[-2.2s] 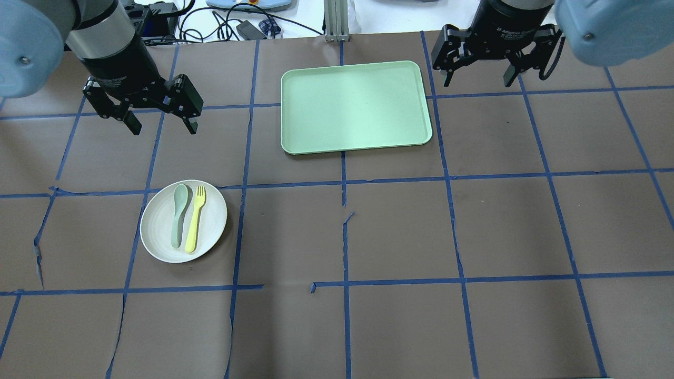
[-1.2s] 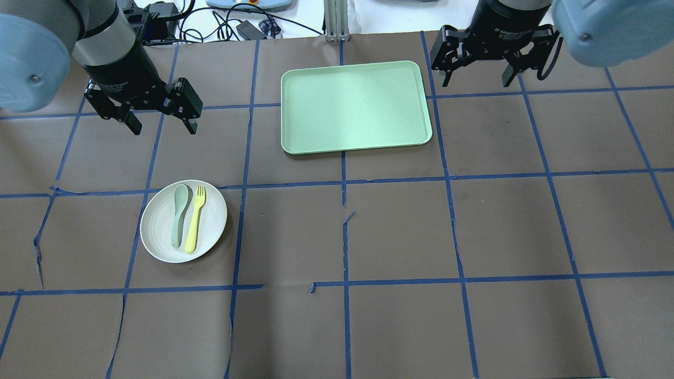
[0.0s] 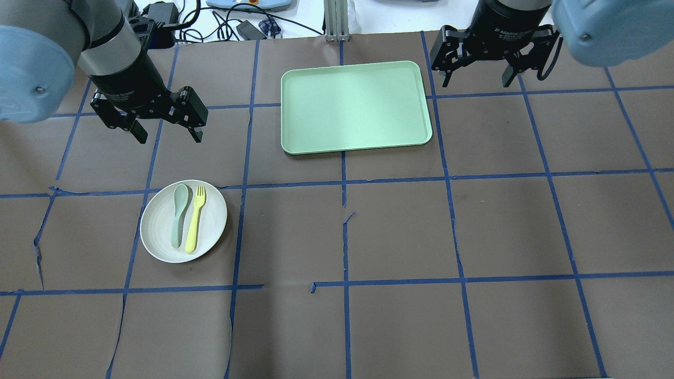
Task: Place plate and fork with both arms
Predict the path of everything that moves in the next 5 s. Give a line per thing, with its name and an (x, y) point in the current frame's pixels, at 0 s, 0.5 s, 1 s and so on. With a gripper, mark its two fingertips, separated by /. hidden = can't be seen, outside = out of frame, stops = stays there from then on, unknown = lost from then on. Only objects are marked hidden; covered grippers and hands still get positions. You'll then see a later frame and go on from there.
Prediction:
white round plate: (183, 221) (183, 221) (183, 221) (183, 221) (183, 221) (183, 221) (184, 221) (186, 220) (187, 218) (184, 205) (175, 175)
yellow plastic fork: (195, 219) (195, 219) (195, 219) (195, 219) (195, 219) (195, 219) (195, 219) (197, 218) (199, 216) (197, 203) (189, 173)
pale green spoon: (179, 214) (179, 214) (179, 214) (179, 214) (179, 214) (179, 214) (179, 214) (181, 213) (182, 211) (181, 198) (175, 167)
robot's left gripper: (148, 140)/(198, 139) (143, 145)/(193, 143) (126, 143)/(176, 140) (109, 145)/(155, 141) (95, 167)/(135, 164) (112, 203)/(140, 199) (127, 219)/(153, 215) (138, 224)/(161, 220) (150, 223)/(154, 222) (147, 216)/(149, 215) (134, 181)/(136, 181)

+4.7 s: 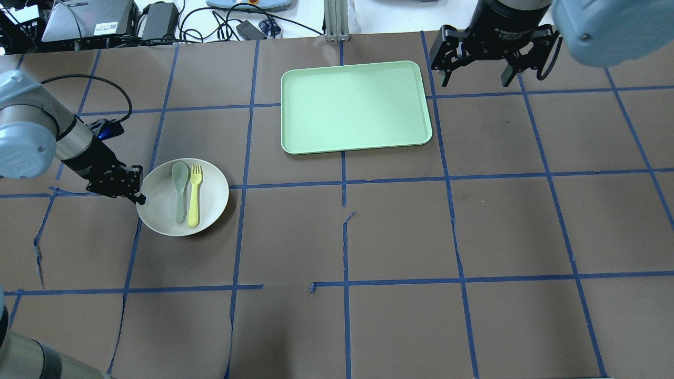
white round plate: (182, 197) (171, 153) (194, 113) (262, 86) (318, 71) (344, 85) (353, 99) stops
yellow plastic fork: (195, 195) (185, 152) (206, 111) (272, 85) (327, 70) (352, 84) (360, 98) stops
pale green spoon: (180, 189) (172, 146) (191, 107) (256, 83) (308, 70) (337, 84) (346, 98) (335, 107) stops
robot's left gripper: (142, 202)/(144, 202) (130, 161)/(131, 160) (152, 120)/(153, 119) (222, 92)/(223, 91) (281, 85)/(282, 84) (310, 98)/(311, 98) (318, 113)/(319, 112) (312, 117)/(321, 113) (274, 110)/(307, 99) (216, 100)/(257, 95) (170, 103)/(217, 99)

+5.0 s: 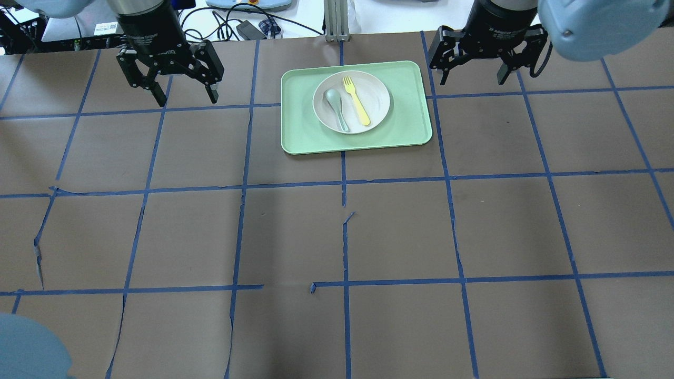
yellow plastic fork: (356, 101) (356, 101) (356, 101) (356, 101) (356, 101) (356, 101) (357, 101) (358, 101) (360, 101) (371, 101) (387, 101)
robot's left gripper: (168, 104)/(215, 101) (146, 119)/(195, 113) (141, 136)/(191, 130) (141, 143)/(192, 137) (143, 143)/(194, 137) (148, 143)/(198, 139) (151, 153)/(201, 148) (149, 150)/(199, 145) (149, 150)/(199, 145) (150, 152)/(199, 147) (154, 162)/(203, 157)
robot's right gripper: (444, 79)/(498, 79) (423, 67)/(468, 66) (387, 71)/(425, 68) (349, 86)/(382, 82) (343, 91)/(371, 88) (352, 100)/(368, 98) (354, 106)/(370, 103) (357, 112)/(371, 109) (360, 112)/(368, 111) (363, 105)/(371, 104) (385, 95)/(393, 95)

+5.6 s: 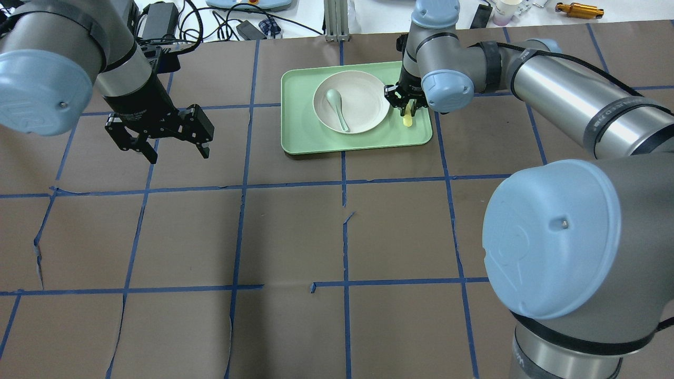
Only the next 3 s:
robot's left gripper: (158, 161)/(206, 155) (158, 161)/(205, 155) (157, 159)/(205, 154) (157, 157)/(205, 153) (157, 154)/(204, 149) (156, 148)/(204, 144) (151, 142)/(200, 137)
robot's right gripper: (406, 111)/(414, 111) (401, 110)/(417, 110) (400, 99)/(430, 99) (422, 83)/(459, 84) (435, 83)/(481, 84) (435, 88)/(488, 89) (436, 86)/(490, 87)

